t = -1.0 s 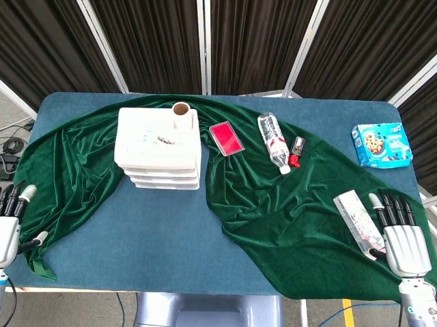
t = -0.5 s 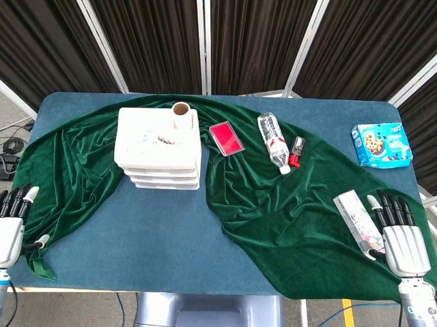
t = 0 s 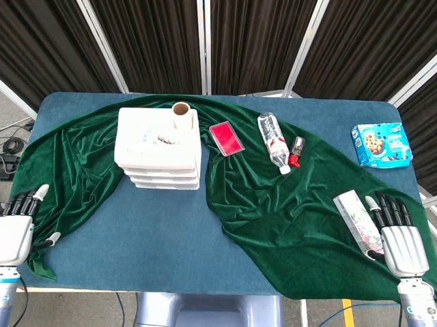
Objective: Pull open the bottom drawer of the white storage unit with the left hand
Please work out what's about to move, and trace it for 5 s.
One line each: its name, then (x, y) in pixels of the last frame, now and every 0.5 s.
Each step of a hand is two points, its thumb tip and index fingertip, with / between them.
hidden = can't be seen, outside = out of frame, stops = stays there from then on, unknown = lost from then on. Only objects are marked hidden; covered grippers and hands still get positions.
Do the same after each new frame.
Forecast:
white storage unit: (160, 147) (160, 147) (160, 147) (160, 147) (160, 147) (160, 147) (160, 147) (161, 148) (165, 152) (165, 157) (165, 157)
clear plastic drawer: (168, 167) (168, 167) (168, 167) (168, 167) (168, 167) (168, 167) (168, 167) (169, 169) (173, 174) (172, 181) (170, 186)
cardboard tube: (182, 114) (182, 114) (182, 114) (182, 114) (182, 114) (182, 114) (182, 114) (184, 116) (189, 118) (190, 129) (190, 129)
left robot hand: (58, 234)/(46, 186) (104, 224)/(106, 191) (137, 220)/(140, 194) (151, 213)/(154, 191) (160, 210)/(163, 190) (167, 207)/(170, 189) (171, 205)/(172, 188) (173, 205)/(175, 189) (175, 211)/(181, 196) (172, 219)/(179, 203) (170, 224)/(178, 208)

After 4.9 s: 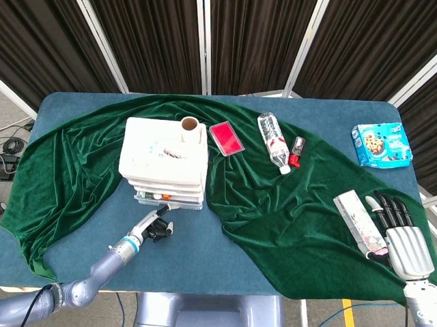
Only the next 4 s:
clear plastic drawer: (171, 185) (169, 190) (169, 190) (169, 190) (169, 190) (167, 199) (167, 205) stops
left robot hand: (171, 223)/(179, 207) (167, 228)/(176, 213) (154, 229)/(165, 215) (147, 219)/(154, 202) (151, 212)/(155, 198) (152, 216)/(157, 210) (149, 224)/(155, 221) (148, 225)/(152, 215) (144, 225)/(151, 214)

